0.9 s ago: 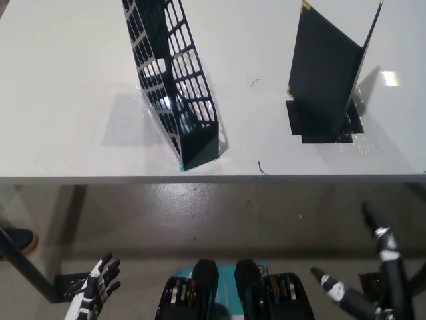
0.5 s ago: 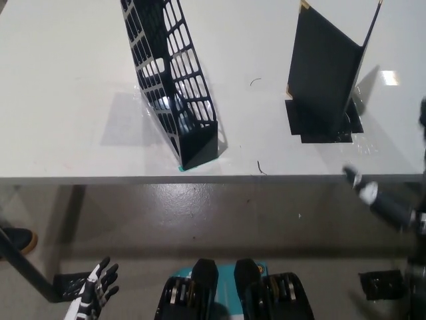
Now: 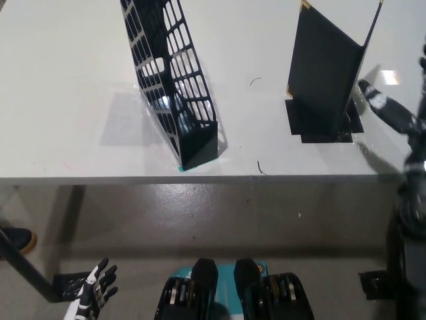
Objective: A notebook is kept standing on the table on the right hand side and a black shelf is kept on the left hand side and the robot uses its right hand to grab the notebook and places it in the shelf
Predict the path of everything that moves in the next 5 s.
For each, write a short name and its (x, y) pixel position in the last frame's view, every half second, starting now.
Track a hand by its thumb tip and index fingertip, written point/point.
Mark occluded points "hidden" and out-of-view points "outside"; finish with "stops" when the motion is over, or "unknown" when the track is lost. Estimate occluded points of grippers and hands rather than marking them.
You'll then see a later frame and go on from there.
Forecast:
black notebook: (331, 67) (331, 67) (324, 61) (333, 58) (333, 52) (301, 13) hidden hidden (182, 1) (182, 6) (180, 23)
left robot hand: (107, 259)/(116, 267) (110, 262)/(119, 270) (111, 262)/(120, 269) (110, 262)/(119, 269) (110, 262)/(119, 269) (110, 262)/(120, 269) (112, 262)/(121, 270) (116, 263)/(125, 271) (123, 265)/(130, 273) (127, 268)/(134, 276) (128, 269)/(135, 277)
right robot hand: (361, 82)/(422, 60) (329, 58)/(377, 22) (313, 63)/(341, 45) (329, 49)/(351, 41) (328, 41)/(349, 36) (287, 8)/(312, 7) outside outside (160, 0)/(190, 0) (163, 0)/(192, 0) (167, 7)/(192, 0)

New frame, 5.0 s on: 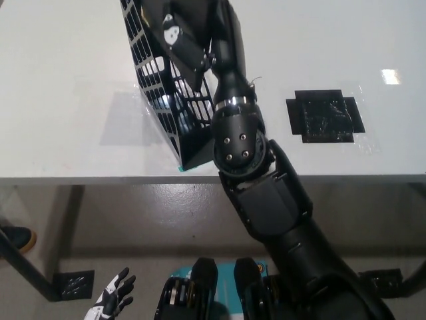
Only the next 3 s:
black notebook: (180, 23) (178, 39) (170, 67) (173, 69) stops
right robot hand: (167, 7)/(192, 0) (170, 30)/(195, 5) (147, 60)/(188, 0) (141, 46)/(195, 0) (214, 16)/(305, 0) (315, 133)/(406, 104) (334, 267)/(393, 206)

